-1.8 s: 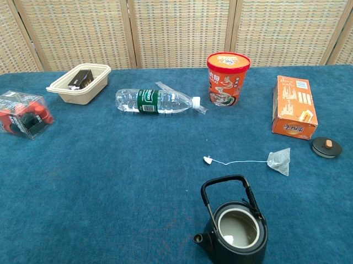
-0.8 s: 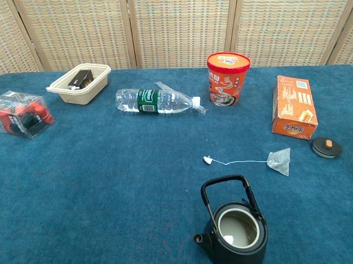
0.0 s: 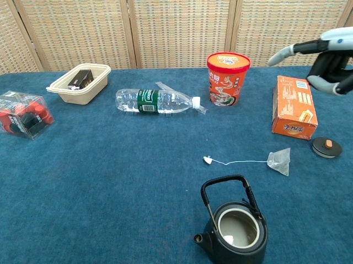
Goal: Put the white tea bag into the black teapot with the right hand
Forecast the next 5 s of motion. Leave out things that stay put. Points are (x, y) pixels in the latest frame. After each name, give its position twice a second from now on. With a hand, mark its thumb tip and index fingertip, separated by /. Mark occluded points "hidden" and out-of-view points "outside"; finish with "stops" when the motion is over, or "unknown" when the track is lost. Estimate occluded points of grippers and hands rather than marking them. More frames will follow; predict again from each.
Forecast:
five-fingered robot hand: (308, 78)/(269, 64) (256, 96)/(218, 98) (236, 127)/(205, 134) (227, 145)/(199, 153) (225, 153)/(198, 161) (226, 155)/(200, 162) (241, 146)/(216, 153) (253, 135)/(229, 140) (252, 133)/(231, 126) (241, 139)/(227, 127) (231, 150)/(219, 138)

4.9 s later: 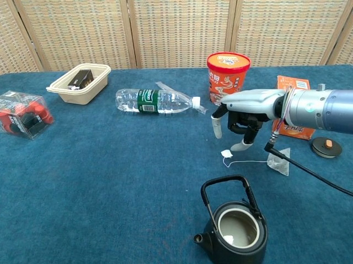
five-fingered robot hand: (232, 149)/(219, 137) (230, 154)/(220, 143) (231, 157)/(222, 147) (232, 160)/(224, 151) (231, 161)/(224, 153) (230, 162)/(225, 154) (228, 159)/(226, 153) (227, 157)/(226, 153) (225, 156)/(226, 153) (227, 145)/(227, 142) (241, 118)/(242, 116)

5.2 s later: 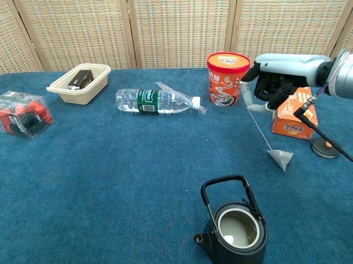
white tea bag: (280, 158) (242, 147) (228, 144) (251, 155) (258, 164) (250, 191) (265, 211) (244, 211) (236, 218) (238, 223) (239, 223)
five-fingered robot hand: (248, 108)/(249, 105) (256, 90)/(256, 87) (261, 71)/(262, 68) (269, 65)/(269, 61) (281, 72)/(280, 68) (286, 88)/(284, 83) (280, 117)/(278, 113) (272, 144)/(269, 140) (266, 160)/(264, 156) (265, 173)/(259, 168) (273, 174)/(249, 170)

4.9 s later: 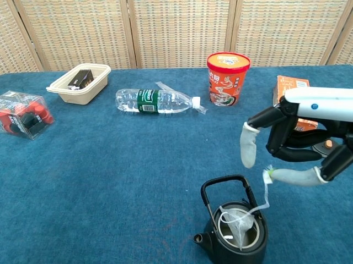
white tea bag: (239, 223) (239, 223) (239, 224) (239, 224) (238, 226) (239, 232) (238, 237) (235, 238) stops
five-fingered robot hand: (271, 174)/(249, 167) (279, 173)/(249, 185) (282, 175)/(242, 195) (277, 188)/(232, 205) (275, 206)/(233, 222) (274, 216)/(234, 230) (277, 214)/(236, 228) (280, 206)/(238, 219) (288, 175)/(245, 186) (315, 106)/(276, 103) outside

